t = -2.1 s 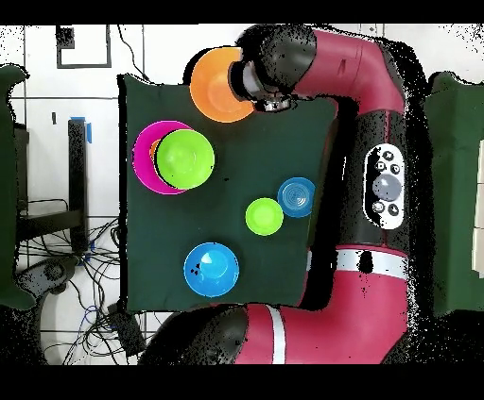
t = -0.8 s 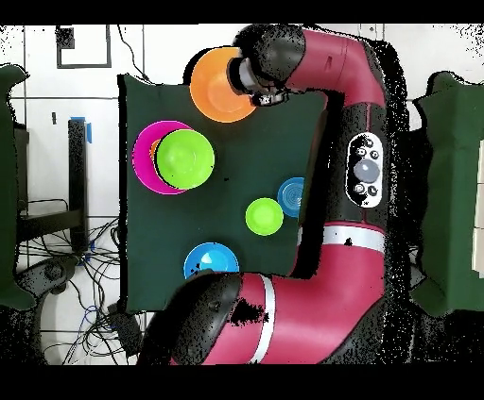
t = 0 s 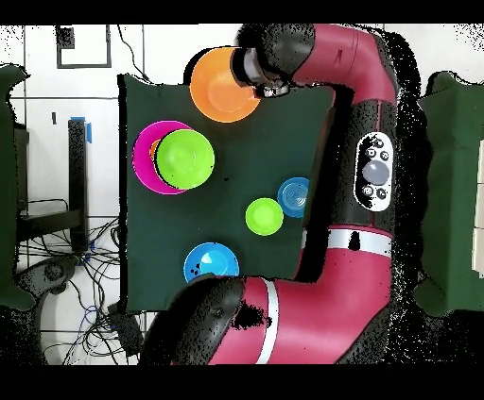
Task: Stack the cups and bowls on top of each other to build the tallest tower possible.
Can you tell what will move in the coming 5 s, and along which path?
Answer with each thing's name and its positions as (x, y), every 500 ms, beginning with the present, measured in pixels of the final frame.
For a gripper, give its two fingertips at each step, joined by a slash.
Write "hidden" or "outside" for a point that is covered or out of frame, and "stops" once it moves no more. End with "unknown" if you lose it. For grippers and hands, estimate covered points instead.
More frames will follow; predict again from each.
gripper: (267, 71)/(270, 89) (265, 58)/(269, 76) (249, 50)/(253, 69) (247, 54)/(250, 72) (254, 60)/(260, 77) (250, 66)/(256, 82) (246, 68)/(252, 83) (247, 63)/(253, 79) (247, 64)/(253, 79) (246, 68)/(252, 83) (244, 59)/(250, 75)

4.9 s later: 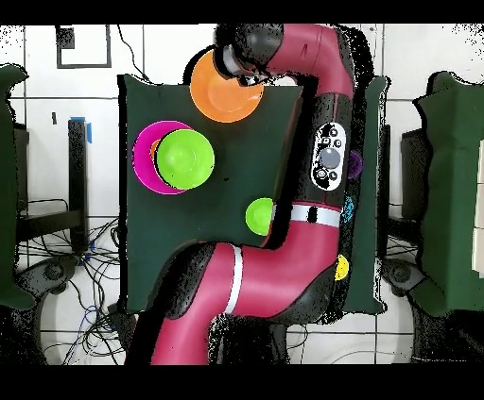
gripper: (244, 59)/(250, 76) (245, 51)/(251, 68) (249, 60)/(255, 76) (247, 76)/(252, 91) (243, 94)/(249, 108) (257, 101)/(262, 116) (258, 101)/(264, 116) (255, 102)/(261, 117) (251, 96)/(257, 111) (239, 81)/(245, 97) (241, 80)/(247, 96)

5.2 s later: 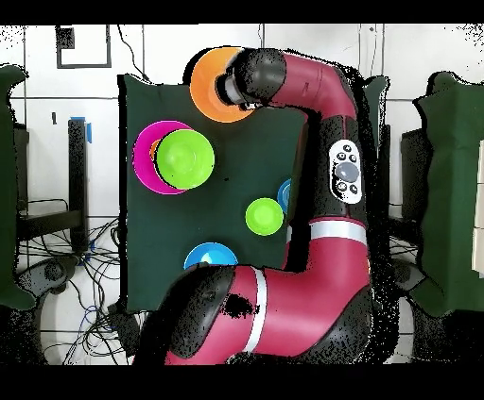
gripper: (242, 82)/(248, 98) (247, 83)/(253, 99) (255, 82)/(260, 97) (252, 87)/(258, 102) (248, 94)/(253, 108) (248, 89)/(253, 104) (246, 84)/(252, 99) (251, 88)/(256, 102) (269, 90)/(275, 105) (260, 94)/(266, 108) (238, 99)/(243, 113)

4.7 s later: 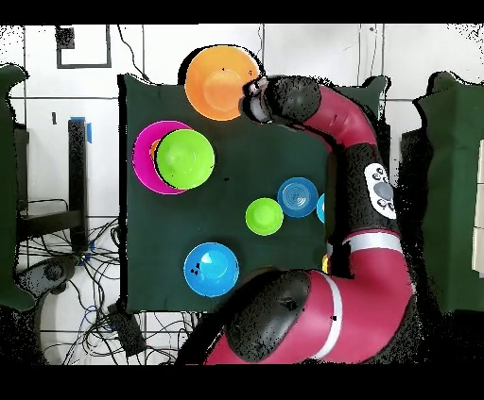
gripper: (250, 95)/(256, 109) (233, 103)/(238, 118) (221, 112)/(227, 126) (227, 116)/(234, 129) (223, 126)/(231, 138) (209, 126)/(217, 139) (219, 110)/(224, 125) (238, 107)/(243, 122) (231, 108)/(235, 123) (213, 98)/(217, 114) (215, 102)/(217, 117)

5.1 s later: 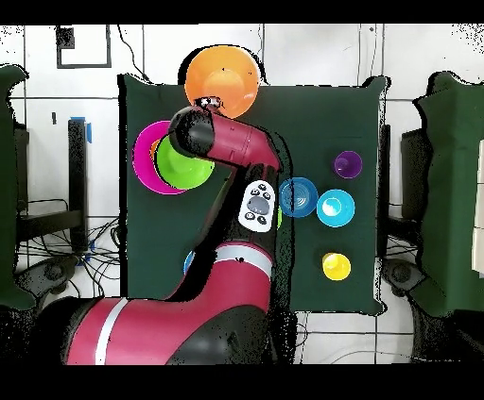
large orange bowl: (222, 82) (222, 82) (222, 82) (221, 83) (219, 85) (217, 87) (217, 87) (216, 89) (204, 95) (200, 90) (200, 88)
large green bowl: (185, 158) (185, 158) (184, 158) (184, 158) (181, 160) (179, 164) (178, 165) (176, 167) (171, 171) (174, 169) (175, 168)
gripper: (216, 105)/(218, 121) (219, 109)/(221, 124) (218, 108)/(219, 123) (214, 110)/(214, 124) (216, 113)/(215, 125) (218, 117)/(218, 117) (219, 119)/(219, 119) (217, 121)/(217, 121) (210, 127)/(210, 127) (209, 121)/(209, 121) (210, 120)/(210, 120)

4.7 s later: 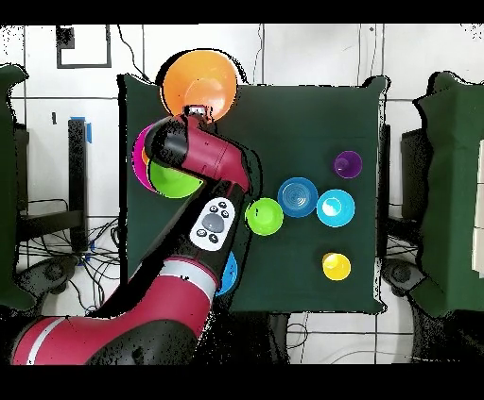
large orange bowl: (200, 88) (200, 88) (197, 95) (192, 92) (189, 87) (197, 98) (208, 114) (216, 126) (212, 141) (198, 143) (188, 143)
large green bowl: (175, 168) (175, 168) (174, 168) (172, 168) (170, 166) (173, 167) (177, 169) (176, 171) (162, 179) (151, 178) (143, 177)
gripper: (209, 120)/(209, 120) (210, 120)/(210, 120) (208, 129)/(208, 129) (202, 127)/(202, 127) (200, 123)/(200, 123) (203, 138)/(203, 138) (209, 148)/(209, 148) (211, 158)/(211, 158) (203, 172)/(203, 172) (189, 173)/(189, 173) (181, 175)/(181, 175)

